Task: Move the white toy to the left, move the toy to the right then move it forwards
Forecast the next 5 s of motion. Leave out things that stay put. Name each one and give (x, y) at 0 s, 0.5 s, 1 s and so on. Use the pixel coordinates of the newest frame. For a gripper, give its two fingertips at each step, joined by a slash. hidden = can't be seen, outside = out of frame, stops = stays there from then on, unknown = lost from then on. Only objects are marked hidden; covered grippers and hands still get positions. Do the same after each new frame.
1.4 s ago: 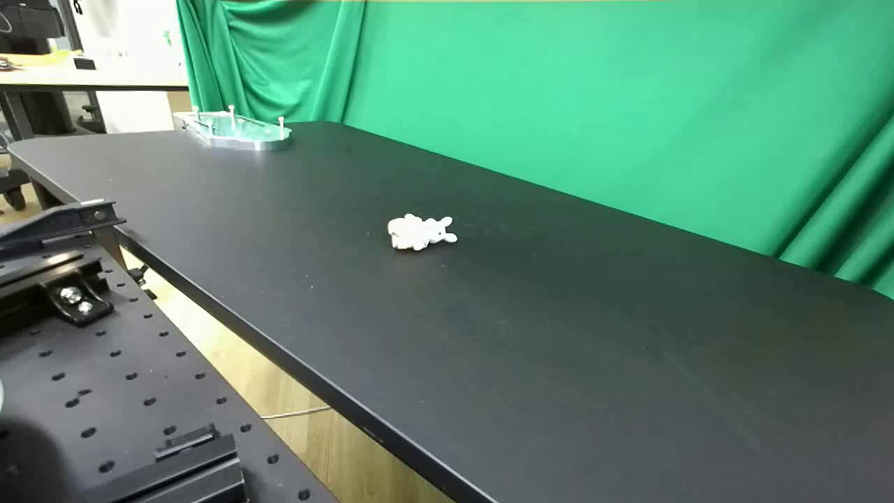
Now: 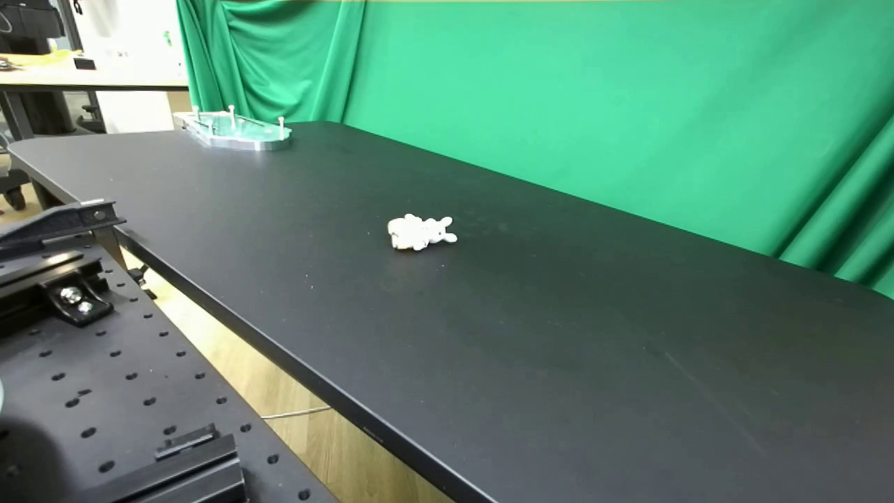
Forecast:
white plush bunny toy: (419, 232) (419, 232) (419, 232) (419, 232) (419, 232) (419, 232) (419, 232) (418, 228) (415, 219) (412, 210) (403, 204)
gripper: outside (499, 49)/(432, 42) (466, 141)/(406, 126) (454, 197)/(403, 180) (428, 223)/(389, 201) (422, 227)/(384, 204) (436, 232)/(397, 210) (449, 245)/(413, 224) (440, 243)/(425, 234) (440, 228)/(426, 220) (412, 205)/(398, 199)

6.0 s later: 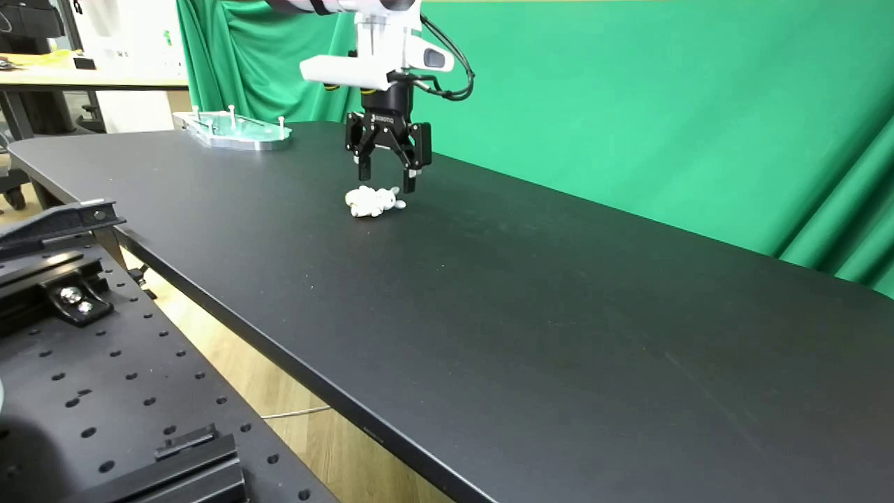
white plush bunny toy: (373, 201) (373, 201) (373, 201) (373, 202) (384, 201) (408, 203) (437, 207) (465, 212) (475, 214) stops
gripper: (407, 192)/(366, 181) (410, 177)/(367, 169) (404, 192)/(360, 183) (382, 215)/(353, 208) (376, 215)/(362, 212) (425, 209)/(411, 206) (472, 218)/(454, 215) (493, 221)/(451, 213) (498, 187)/(449, 182) (508, 165)/(455, 162) (513, 197)/(458, 187)

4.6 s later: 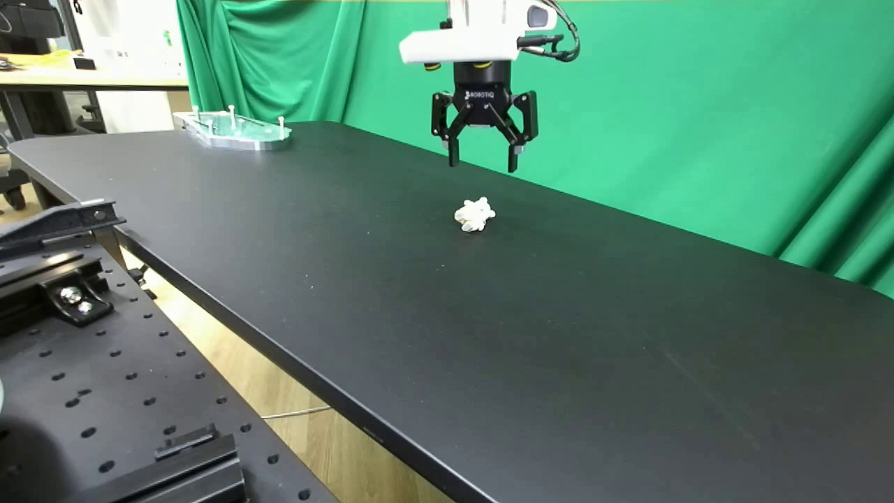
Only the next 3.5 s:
white plush bunny toy: (475, 214) (475, 214) (475, 214) (475, 216) (476, 219) (453, 232) (436, 241) (432, 243)
gripper: (510, 171)/(457, 166) (510, 202)/(456, 192) (506, 216)/(459, 206) (494, 220)/(475, 216) (491, 221)/(475, 217) (465, 234)/(448, 229) (450, 250)/(426, 241) (470, 232)/(420, 217)

